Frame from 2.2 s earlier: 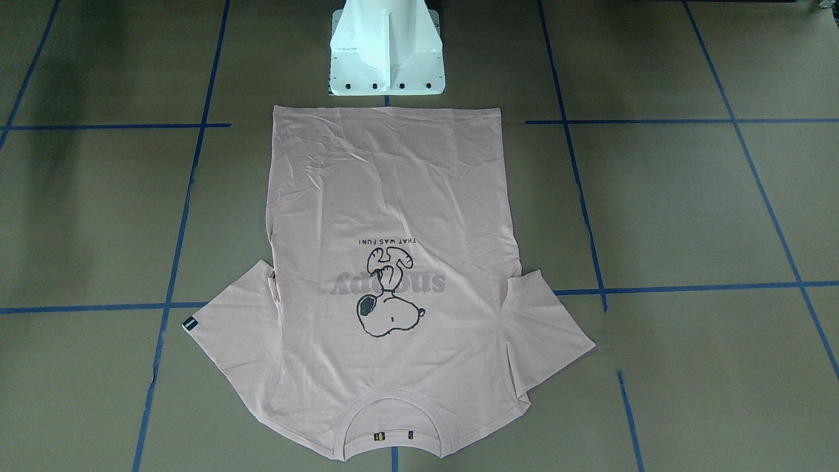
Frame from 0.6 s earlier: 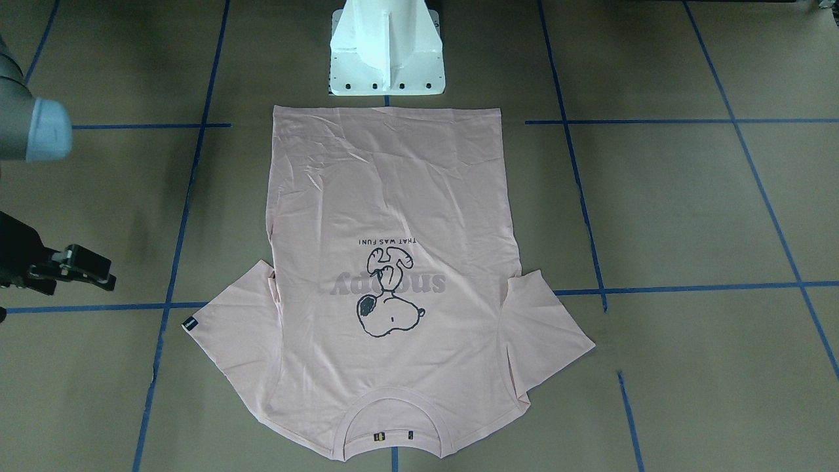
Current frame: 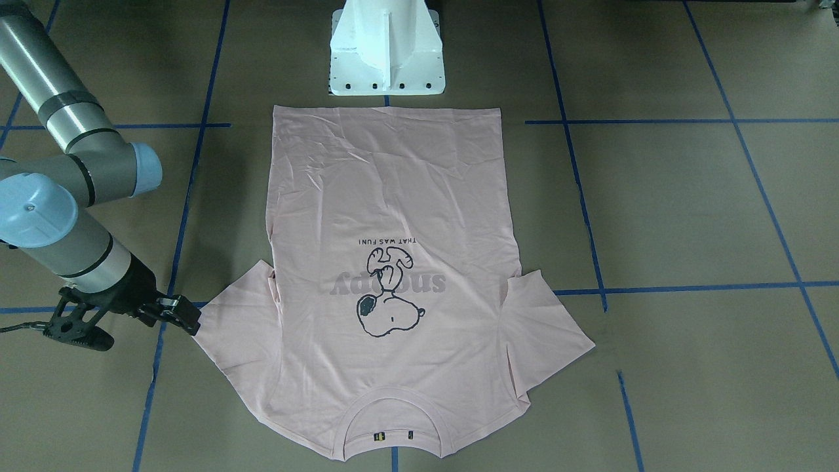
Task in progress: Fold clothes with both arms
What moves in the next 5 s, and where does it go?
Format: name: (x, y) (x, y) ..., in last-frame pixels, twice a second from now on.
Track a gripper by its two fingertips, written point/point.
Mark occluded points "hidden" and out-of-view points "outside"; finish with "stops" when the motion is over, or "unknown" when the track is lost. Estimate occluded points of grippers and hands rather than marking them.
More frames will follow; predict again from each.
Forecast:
robot's right gripper: (196, 330)/(156, 323) (207, 329)/(173, 322) (200, 329)/(176, 324) (194, 328)/(184, 326) (189, 327)/(189, 327) (193, 325)/(193, 325) (195, 327)/(187, 326) (205, 331)/(176, 324) (203, 331)/(178, 325) (195, 328)/(193, 327) (212, 328)/(211, 327)

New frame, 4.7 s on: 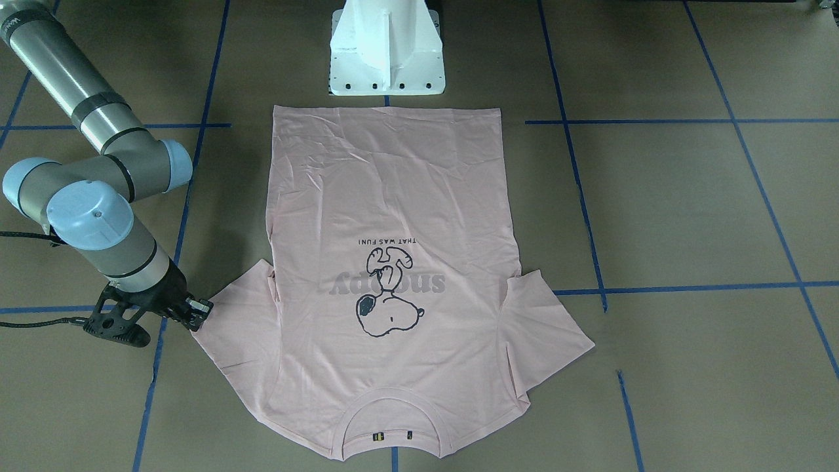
robot's left gripper: outside outside outside outside outside/(827, 156) (705, 253)/(658, 243) (633, 321)/(586, 317) (614, 345)/(573, 343) (606, 349)/(571, 347) (591, 357)/(582, 356) (568, 354)/(567, 354)
robot's right gripper: (198, 327)/(197, 326) (233, 330)/(232, 329) (299, 338)/(297, 338) (322, 344)/(307, 340) (344, 340)/(295, 329) (311, 308)/(262, 299) (293, 271)/(246, 267) (288, 248)/(241, 246) stops

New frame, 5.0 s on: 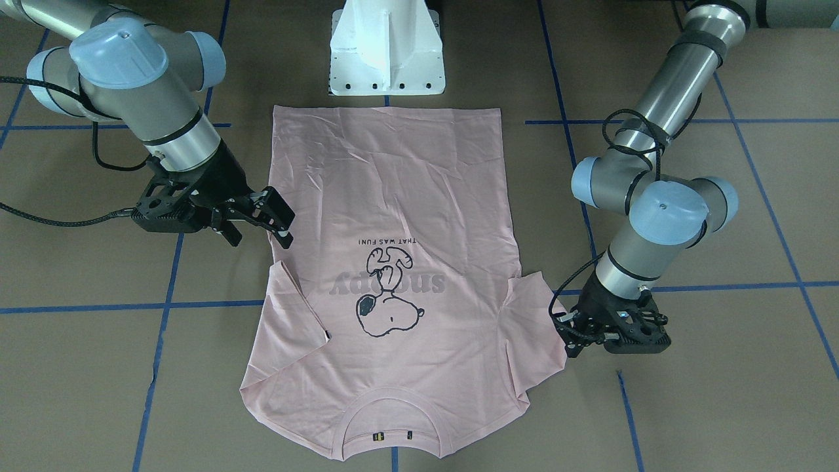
robot's left gripper: (569, 354)/(569, 354) (498, 344)/(498, 344) (481, 354)/(480, 354) (479, 363)/(479, 363) (490, 369)/(487, 369) (517, 345)/(485, 347) (524, 282)/(492, 279) (536, 261)/(506, 258) (536, 248)/(507, 244) stops
robot's right gripper: (288, 245)/(241, 243) (289, 245)/(242, 243) (289, 245)/(242, 243) (290, 245)/(243, 243) (291, 245)/(244, 243) (297, 242)/(251, 239) (334, 190)/(294, 179) (322, 138)/(286, 127) (315, 108)/(282, 95) (297, 113)/(272, 100) (294, 114)/(272, 102)

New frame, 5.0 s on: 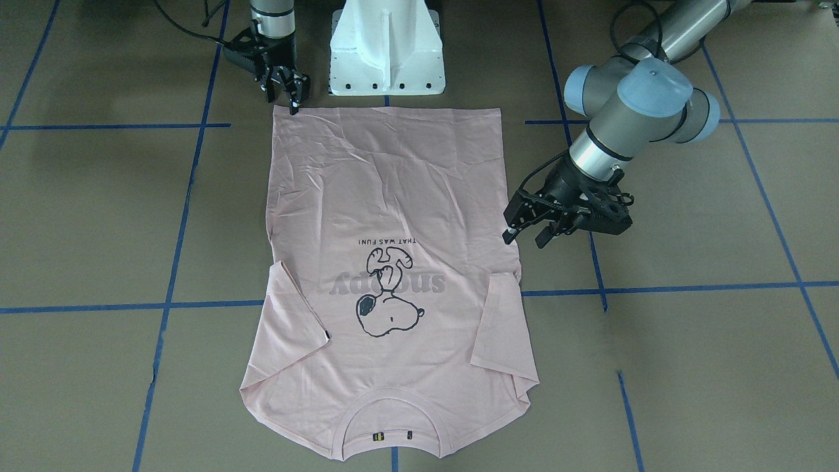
robot's left gripper: (536, 246)/(506, 242) (537, 246)/(507, 242) (535, 241)/(505, 238) (528, 193)/(501, 192) (518, 127)/(495, 132) (510, 115)/(488, 123) (506, 110)/(487, 118) (501, 109)/(484, 116) (494, 114)/(492, 115) (485, 102)/(485, 102) (480, 62)/(479, 62)
robot's right gripper: (294, 114)/(272, 102) (284, 113)/(278, 110) (281, 113)/(281, 113) (282, 113)/(282, 113) (285, 110)/(285, 110) (285, 111)/(284, 111) (284, 111)/(284, 111) (284, 112)/(283, 112) (283, 113)/(283, 112) (284, 107)/(283, 107) (275, 80)/(275, 80)

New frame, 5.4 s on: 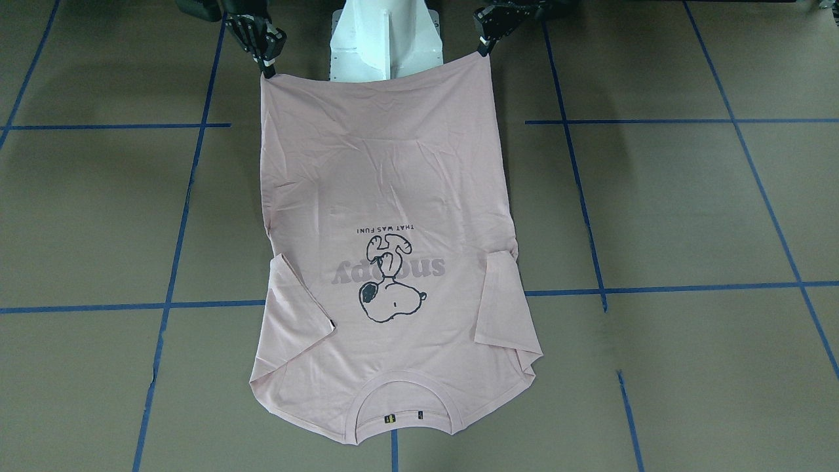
pink Snoopy T-shirt: (391, 254) (393, 277) (395, 301) (395, 315) (395, 321) (394, 327) (393, 332) stops
robot's left gripper: (482, 56)/(482, 56) (492, 88)/(492, 88) (524, 208)/(523, 208) (543, 287)/(542, 287) (533, 336)/(532, 336) (532, 351)/(531, 351) (531, 353)/(530, 353) (541, 356)/(541, 357) (543, 356)/(542, 356) (544, 354)/(538, 355) (539, 338)/(523, 340)
robot's right gripper: (270, 77)/(270, 77) (265, 102)/(264, 102) (259, 211)/(258, 210) (252, 318)/(251, 318) (258, 357)/(257, 356) (251, 372)/(250, 372) (246, 378)/(245, 377) (250, 380)/(250, 379) (254, 383)/(253, 382) (262, 389)/(244, 378) (289, 343)/(246, 323)

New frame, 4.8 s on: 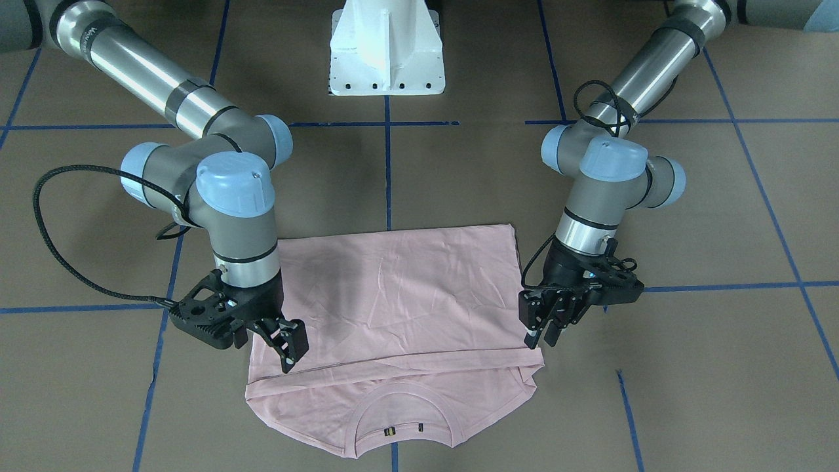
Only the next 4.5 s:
pink Snoopy T-shirt: (393, 336) (393, 336) (393, 336) (393, 336) (393, 336) (393, 336) (393, 336) (382, 319) (365, 292) (348, 266)
robot's left gripper: (547, 345)/(529, 347) (539, 320)/(511, 321) (544, 311)/(506, 312) (542, 310)/(505, 311) (540, 309)/(503, 310) stops
robot's right gripper: (286, 369)/(246, 349) (296, 283)/(257, 267) (296, 239)/(264, 223) (284, 242)/(258, 226) (273, 252)/(250, 236) (272, 253)/(253, 240) (272, 250)/(262, 242) (274, 248)/(265, 242) (270, 243)/(270, 243) (264, 163)/(264, 163)

